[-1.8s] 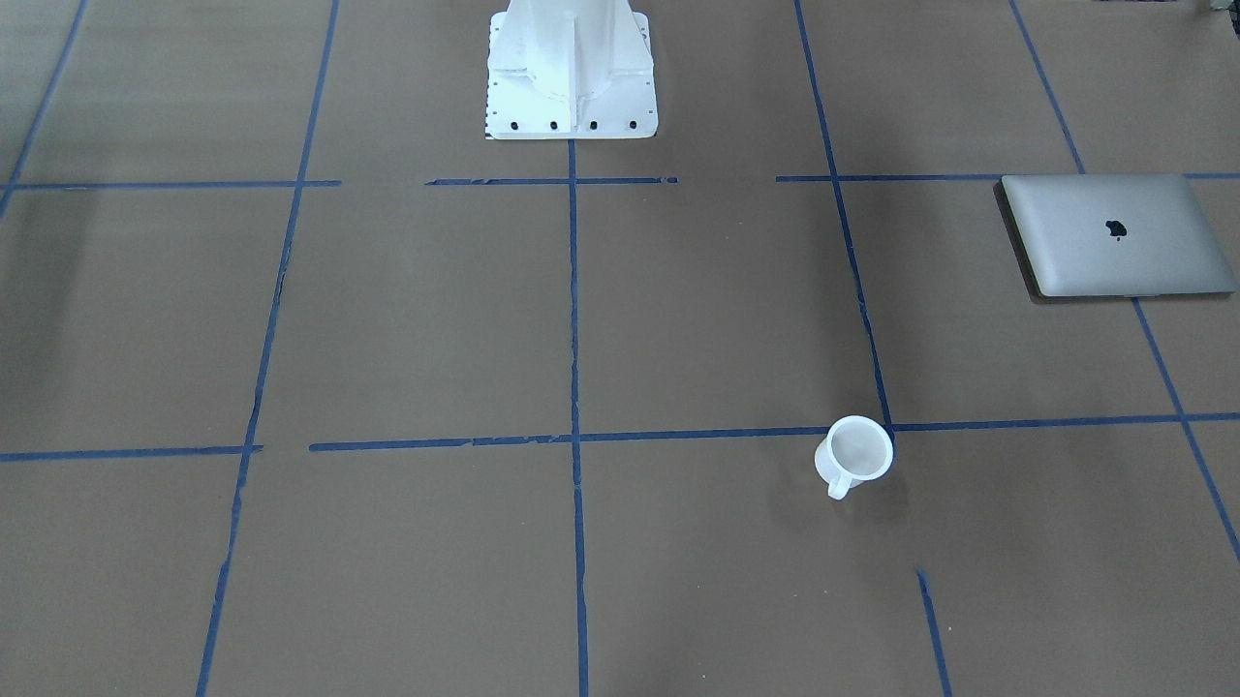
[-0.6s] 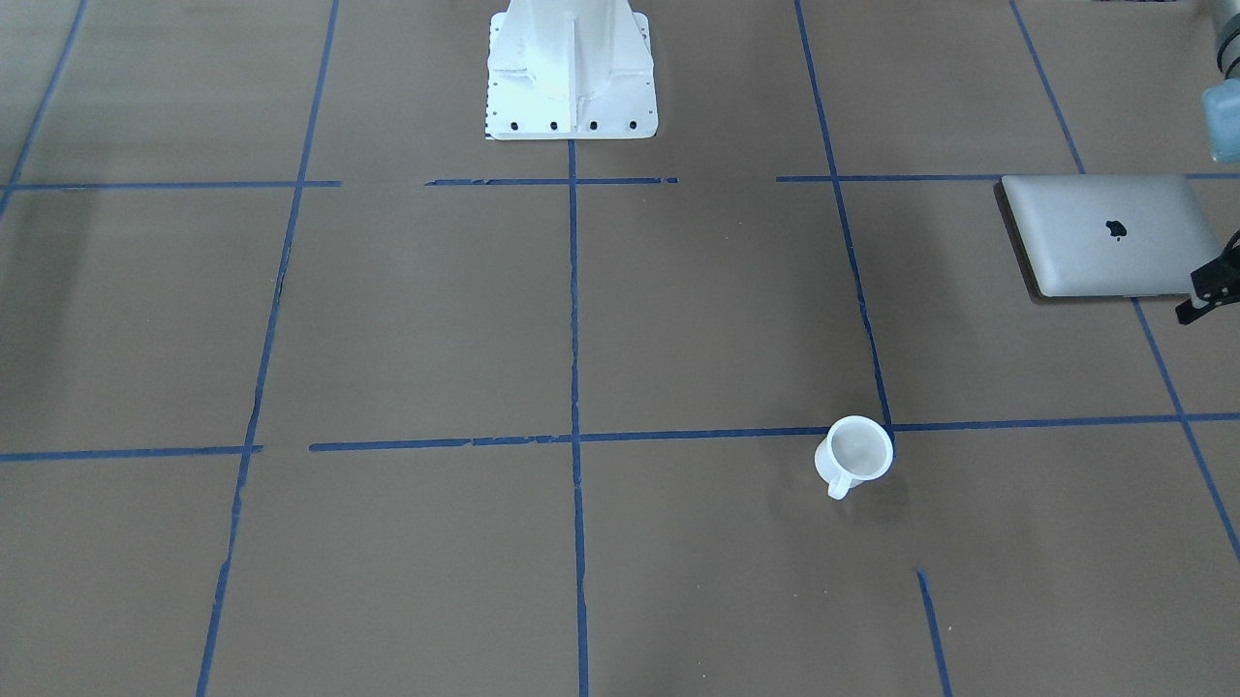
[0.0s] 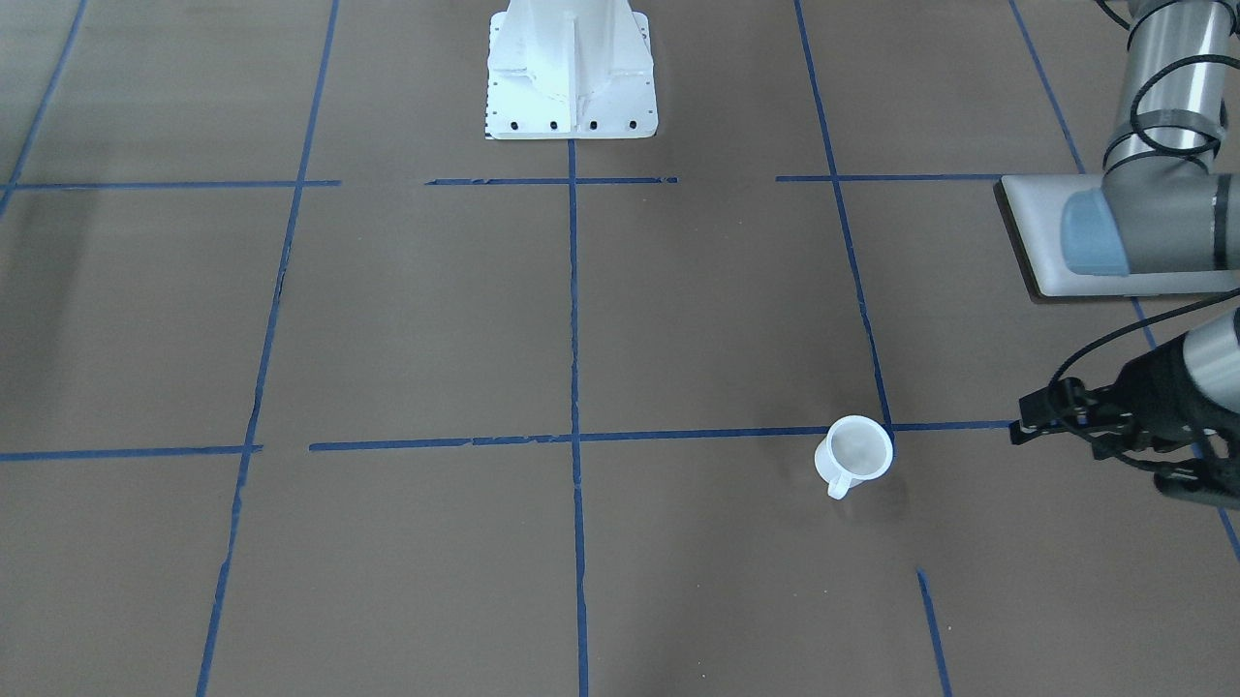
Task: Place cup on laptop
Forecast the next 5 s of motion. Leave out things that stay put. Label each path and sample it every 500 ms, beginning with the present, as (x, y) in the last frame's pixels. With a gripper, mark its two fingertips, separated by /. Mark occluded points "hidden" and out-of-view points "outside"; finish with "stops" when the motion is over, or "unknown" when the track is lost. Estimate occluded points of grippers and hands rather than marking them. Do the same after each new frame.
white cup: (852, 455) (852, 455) (852, 455) (852, 455) (852, 455) hidden hidden hidden hidden (1128, 211) (1125, 214)
robot's left gripper: (1092, 452)/(1016, 436) (924, 499)/(848, 487) (866, 533)/(797, 522) (861, 518)/(797, 508) (851, 506)/(818, 500) (866, 491)/(853, 489) (961, 401)/(948, 399) (1096, 305)/(1084, 305) (1146, 266)/(1135, 266) (1130, 256)/(1120, 256) (1140, 255)/(1113, 253)

